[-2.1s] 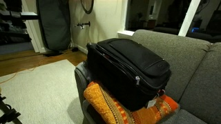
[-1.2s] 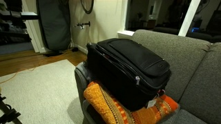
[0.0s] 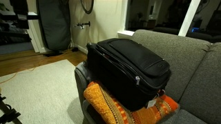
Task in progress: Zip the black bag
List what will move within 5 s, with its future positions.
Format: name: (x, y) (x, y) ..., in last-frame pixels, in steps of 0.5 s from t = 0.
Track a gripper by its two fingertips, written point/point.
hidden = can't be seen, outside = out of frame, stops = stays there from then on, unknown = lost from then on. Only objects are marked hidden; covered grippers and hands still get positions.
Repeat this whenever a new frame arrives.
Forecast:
gripper: (24, 28)/(22, 25) (57, 39)/(50, 35) (79, 44)/(70, 40) (80, 44)/(71, 40) (99, 53)/(89, 48) (114, 64)/(101, 58) (115, 66)/(103, 60) (131, 73)/(116, 68) (144, 82)/(126, 74) (145, 85)/(127, 76) (145, 85)/(127, 77)

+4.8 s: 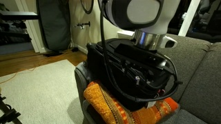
silver zipper pull: (137, 80) (137, 80) (137, 80) (138, 80) (140, 81) (143, 83) (143, 82) (139, 79) (130, 73) (120, 66) (110, 60)
gripper: (145, 86)/(126, 77) (148, 83)/(131, 75) (152, 87)/(133, 78) (146, 89)/(130, 80) (143, 89)/(133, 84) (141, 87)/(137, 85) (140, 86)/(137, 85) (137, 83)/(133, 82) (131, 78)/(128, 77) (123, 70)/(120, 70) (112, 64)/(109, 63)

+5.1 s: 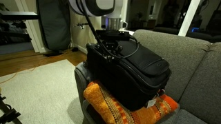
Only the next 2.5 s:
silver zipper pull: (109, 59) (102, 54) (93, 49) (93, 48) (95, 48) (98, 49)
gripper: (111, 63)/(108, 63) (105, 58)/(102, 58) (94, 52)/(93, 52) (93, 51)/(90, 52) (95, 54)/(86, 55) (100, 55)/(87, 54)

